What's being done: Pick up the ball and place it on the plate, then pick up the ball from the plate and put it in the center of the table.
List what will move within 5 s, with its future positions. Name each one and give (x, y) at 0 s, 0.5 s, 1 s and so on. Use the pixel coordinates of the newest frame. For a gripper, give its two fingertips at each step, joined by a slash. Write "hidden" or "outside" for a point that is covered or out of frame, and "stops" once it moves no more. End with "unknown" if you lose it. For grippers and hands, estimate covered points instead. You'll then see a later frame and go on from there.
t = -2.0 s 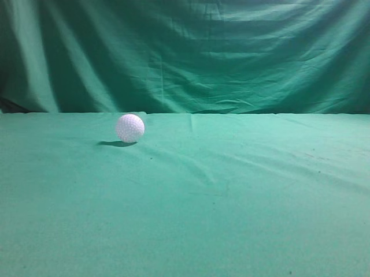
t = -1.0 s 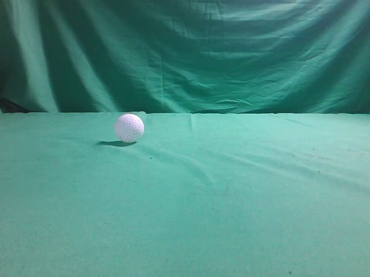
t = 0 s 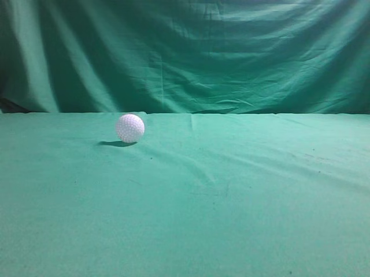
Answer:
left gripper: outside outside outside (110, 81)/(120, 78) (112, 99)/(128, 98) (114, 121)/(139, 123) outside outside outside outside outside

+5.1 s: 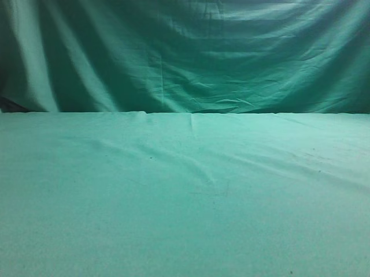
white dimpled ball: hidden hidden hidden hidden (69, 158) (220, 168) (328, 168) (359, 167) (350, 167) (350, 167) (318, 133)
right gripper: outside outside outside outside outside outside outside outside outside (325, 154)/(368, 142) (288, 145)/(333, 135)

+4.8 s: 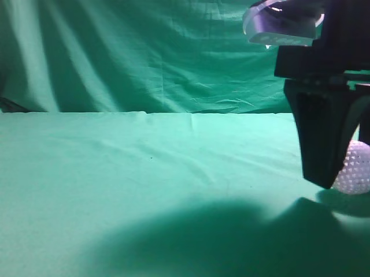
white dimpled ball: (350, 167) (270, 81) (183, 83) (129, 121) (120, 129) stops
right gripper: (318, 184)/(365, 172) (244, 88)/(285, 80) (163, 88)/(197, 85) (111, 128)/(142, 126) (93, 105)/(135, 104) outside outside outside outside outside outside

